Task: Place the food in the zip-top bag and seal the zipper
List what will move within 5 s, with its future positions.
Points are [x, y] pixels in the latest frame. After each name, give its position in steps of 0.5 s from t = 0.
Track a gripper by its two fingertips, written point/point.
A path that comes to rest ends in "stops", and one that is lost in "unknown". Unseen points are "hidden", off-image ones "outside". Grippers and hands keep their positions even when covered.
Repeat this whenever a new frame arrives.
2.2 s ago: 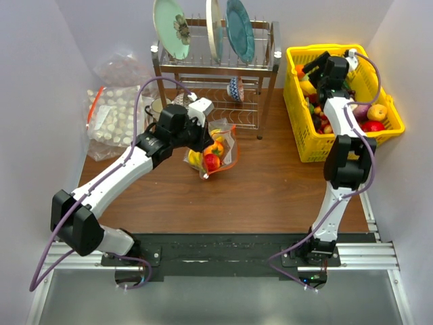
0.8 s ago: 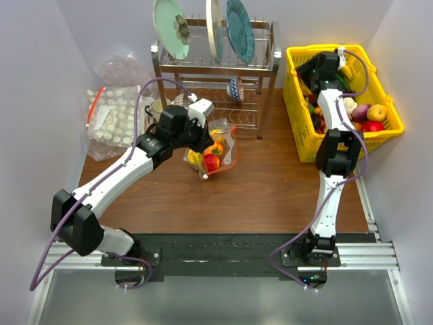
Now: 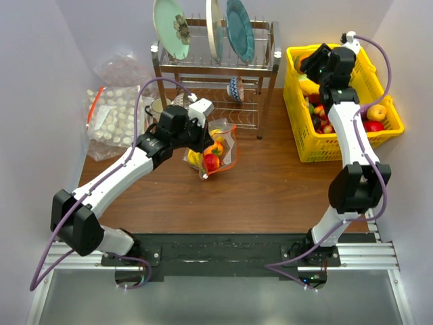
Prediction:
clear zip-top bag with orange zipper: [212, 149] [212, 149] [212, 149] [212, 149] [214, 151] [217, 154] [220, 157] [223, 159] [224, 160] [223, 163] [221, 165]
orange and green mango: [304, 63] [290, 88] [259, 134] [229, 152] [225, 151] [224, 151] [223, 151] [222, 150] [222, 152] [221, 154] [220, 155]
red apple: [211, 162] [211, 162] [211, 162] [211, 162] [213, 164] [215, 168] [218, 171] [221, 174] [225, 175] stops
small yellow bananas: [196, 157] [196, 157] [196, 157] [196, 157] [199, 161] [203, 167] [207, 172] [211, 177] [211, 178] [209, 178] [207, 177]
small orange pumpkin-shaped fruit: [214, 149] [214, 149] [214, 149] [213, 149] [215, 153] [219, 157] [223, 162] [227, 166] stops
robot's left gripper: [213, 141]/[213, 141] [213, 141]/[213, 141] [213, 141]/[213, 141] [213, 141]/[213, 141] [216, 137]/[216, 137] [219, 135]/[219, 135] [220, 136]/[220, 136] [215, 132]/[215, 132] [213, 136]/[213, 136] [212, 140]/[212, 140] [212, 140]/[212, 140]
robot's right gripper: [303, 62]/[312, 67] [290, 89]/[301, 91] [261, 140]/[269, 139] [235, 152]/[241, 150] [215, 150]/[224, 146] [224, 140]/[235, 136] [217, 142]/[239, 133] [248, 118]/[276, 114] [302, 107]/[329, 115] [322, 108]/[345, 121] [334, 108]/[354, 122]

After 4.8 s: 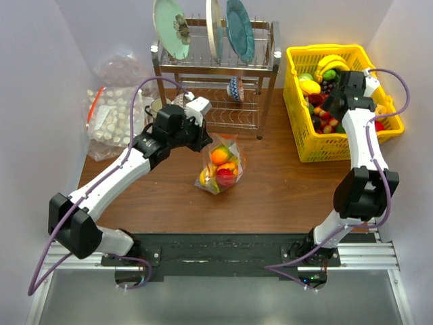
green-yellow citrus fruit: [346, 128] [346, 128] [346, 128] [346, 129] [346, 129] [345, 128] [341, 120] [335, 102] [302, 96] [248, 124] [224, 152]
robot's right gripper: [331, 110]/[352, 124] [332, 112]/[352, 124] [336, 119]/[356, 129] [343, 125]/[352, 130] [338, 106]/[354, 118] [338, 127]/[354, 137] [341, 126]/[352, 134] [331, 97]/[343, 107] [305, 93]/[315, 99] [245, 125]/[253, 124] [220, 156]/[228, 151]

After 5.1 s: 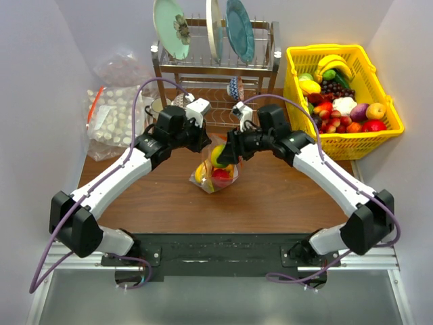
clear zip-top bag with orange zipper: [217, 165] [217, 165] [217, 165] [224, 160] [234, 153] [228, 153] [224, 154] [224, 157] [222, 160] stops
orange and green mango: [217, 154] [218, 154] [218, 154] [226, 151] [234, 147] [223, 148] [216, 149] [216, 150] stops
green-yellow citrus fruit: [221, 156] [225, 160] [225, 161] [235, 160] [249, 156] [239, 150] [233, 147] [234, 151] [233, 153] stops
red apple: [221, 177] [223, 178] [222, 179] [225, 174] [230, 164] [228, 166] [228, 167] [228, 171] [225, 174] stops
small yellow bananas: [204, 175] [204, 175] [204, 174] [217, 175] [235, 177] [224, 176] [216, 176] [214, 178] [211, 179] stops
small orange pumpkin-shaped fruit: [224, 169] [224, 170] [224, 171] [233, 170] [246, 166] [236, 163] [230, 161] [229, 164] [227, 166] stops
robot's left gripper: [210, 141]/[210, 141] [210, 141]/[210, 141] [210, 141]/[210, 141] [211, 138]/[211, 138] [211, 125]/[211, 125] [209, 135]/[209, 135] [205, 133]/[205, 133] [206, 139]/[206, 139] stops
robot's right gripper: [219, 160]/[228, 154] [225, 158]/[239, 150] [237, 162]/[246, 158] [244, 145]/[244, 145] [247, 149]/[247, 149] [241, 143]/[251, 139] [300, 117]/[307, 117] [324, 110]/[329, 112] [321, 112]/[327, 115] [318, 124]/[325, 127] [310, 133]/[325, 137]

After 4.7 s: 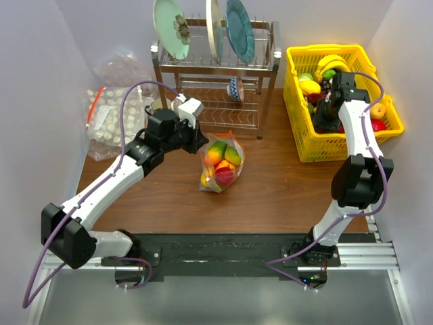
yellow lemon: hidden hidden hidden hidden hidden [309, 116] [253, 129] [226, 153] [227, 163] stops
small yellow bananas: [209, 179] [208, 179] [208, 179] [207, 179] [207, 178] [206, 178] [206, 178] [204, 178] [201, 176] stops
robot's left gripper: [208, 139]/[208, 139] [208, 140]/[208, 140] [208, 141]/[208, 141] [208, 141]/[208, 141] [208, 141]/[208, 141] [207, 140]/[207, 140] [207, 141]/[207, 141] [210, 139]/[210, 139] [216, 142]/[216, 142] stops
robot's right gripper: [314, 131]/[322, 133] [310, 136]/[326, 139] [311, 138]/[327, 140] [311, 147]/[326, 148] [314, 131]/[330, 133] [303, 108]/[320, 112] [232, 150]/[244, 146] [211, 157]/[224, 151] [213, 154]/[234, 147] [228, 148]/[252, 143] [240, 168]/[254, 167]

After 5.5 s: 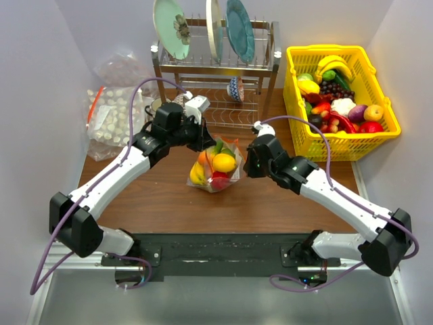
clear zip-top bag with orange zipper: [216, 165] [237, 155] [217, 153] [226, 160] [219, 164] [218, 166] stops
orange and green mango: [210, 152] [241, 150] [203, 143] [218, 148] [218, 152] [216, 153] stops
green-yellow citrus fruit: [227, 156] [243, 147] [224, 143] [236, 154] [232, 162] stops
yellow lemon: [224, 162] [229, 154] [213, 149] [222, 159] [220, 164] [220, 164] stops
dark round fruit: [315, 123] [315, 123] [315, 123] [315, 123] hidden [315, 123] [315, 122] [318, 118] [324, 106] [290, 117] [237, 144]
red apple: [219, 180] [243, 171] [219, 167] [227, 177] [218, 182] stops
small yellow bananas: [198, 175] [242, 185] [198, 168] [211, 178] [204, 173] [201, 173] stops
small orange pumpkin-shaped fruit: hidden [254, 167] hidden [231, 168] [223, 174] stops
robot's right gripper: [245, 167]/[245, 167] [247, 139]/[247, 139] [247, 150]/[247, 150] [250, 144]/[258, 142] [296, 119]/[307, 121] [323, 110]/[332, 114] [313, 113]/[329, 125] [310, 113]/[322, 123] [327, 93]/[341, 104] [283, 105]/[297, 109] [221, 149]/[232, 144]

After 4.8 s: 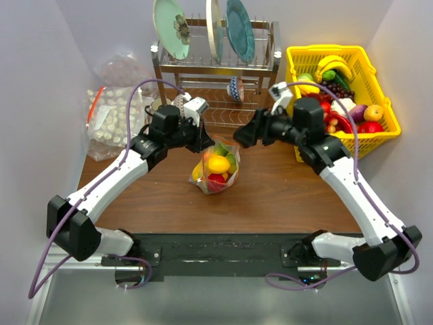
clear zip-top bag with orange zipper: [216, 167] [213, 165] [212, 165] [211, 165] [214, 162] [219, 156] [217, 154] [217, 154] [220, 155] [223, 159] [226, 173]
orange and green mango: [214, 154] [211, 151] [209, 150] [208, 150] [210, 149] [212, 147] [209, 143] [211, 142] [214, 148] [218, 158] [221, 164]
green-yellow citrus fruit: [229, 162] hidden [223, 156] [223, 157] [226, 155] [229, 149] [225, 147] [224, 147] [228, 154] [236, 165] [237, 170]
yellow lemon: [218, 165] [213, 160] [214, 161] [214, 162] [216, 160] [221, 155] [216, 152] [215, 153] [217, 154] [221, 156] [226, 169]
dark round fruit: [243, 136] [223, 162] [226, 171] [224, 173] [226, 171] [227, 165] [219, 161] [216, 161] [216, 160] [219, 161] [226, 181]
red apple: [216, 182] [213, 181] [212, 180] [211, 179] [215, 178] [225, 173] [220, 171] [218, 171] [217, 172] [216, 174] [214, 182]
robot's left gripper: [214, 142]/[214, 142] [213, 140]/[213, 140] [213, 140]/[213, 140] [213, 140]/[213, 140] [212, 140]/[216, 142] [194, 140]/[210, 157] [200, 172]/[210, 187] [200, 171]/[208, 180] [203, 172]/[203, 172] [203, 161]/[203, 161] [204, 169]/[204, 169]
robot's right gripper: [236, 133]/[248, 131] [212, 165]/[225, 158] [221, 162]/[240, 153] [233, 166]/[242, 163] [236, 157]/[236, 157] [237, 147]/[237, 147] [234, 143]/[234, 143] [232, 143]/[232, 143] [231, 144]/[231, 144] [237, 145]/[240, 145] [237, 148]/[245, 139]

